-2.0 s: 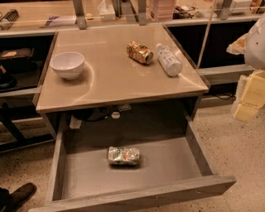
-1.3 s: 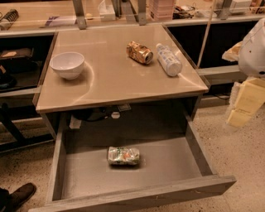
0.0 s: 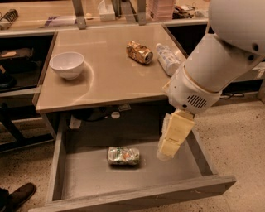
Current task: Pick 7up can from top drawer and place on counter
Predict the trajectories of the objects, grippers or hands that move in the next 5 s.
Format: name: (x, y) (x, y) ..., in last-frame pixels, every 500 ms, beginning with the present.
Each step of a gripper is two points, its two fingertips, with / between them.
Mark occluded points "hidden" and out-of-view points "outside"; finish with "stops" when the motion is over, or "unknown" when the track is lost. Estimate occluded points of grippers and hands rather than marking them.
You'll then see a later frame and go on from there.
robot gripper with yellow fingers: (163, 158)/(164, 90) (145, 167)/(151, 104) (133, 170)/(145, 114) (128, 170)/(141, 119) (125, 172)/(137, 121) (118, 173)/(132, 124) (113, 174)/(128, 125) (110, 177)/(125, 129) (110, 178)/(124, 132) (111, 176)/(123, 136) (113, 166)/(119, 143)

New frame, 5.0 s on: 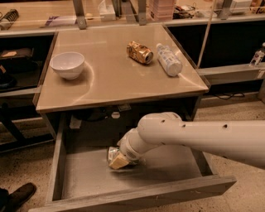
silver and green 7up can: (123, 156) (122, 158) (122, 157) (121, 157) (117, 157) (111, 154) (106, 151) (110, 135) (112, 115) (114, 94) (112, 80)
robot gripper with yellow fingers: (113, 166)/(119, 143) (113, 164)/(118, 145) (113, 164)/(118, 145) (111, 164)/(117, 145) (107, 164)/(113, 144) (100, 162)/(107, 142) (95, 159)/(102, 139) (98, 144)/(105, 124) (100, 122)/(108, 104) (103, 101)/(110, 83) (101, 86)/(108, 70)

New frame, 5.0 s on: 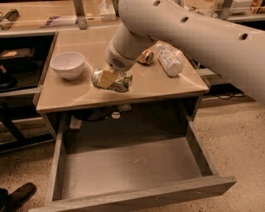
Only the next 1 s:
silver and green 7up can: (112, 80) (110, 74) (111, 72)
robot gripper with yellow fingers: (101, 86)/(108, 70) (100, 80)/(108, 65) (102, 77)/(109, 63)

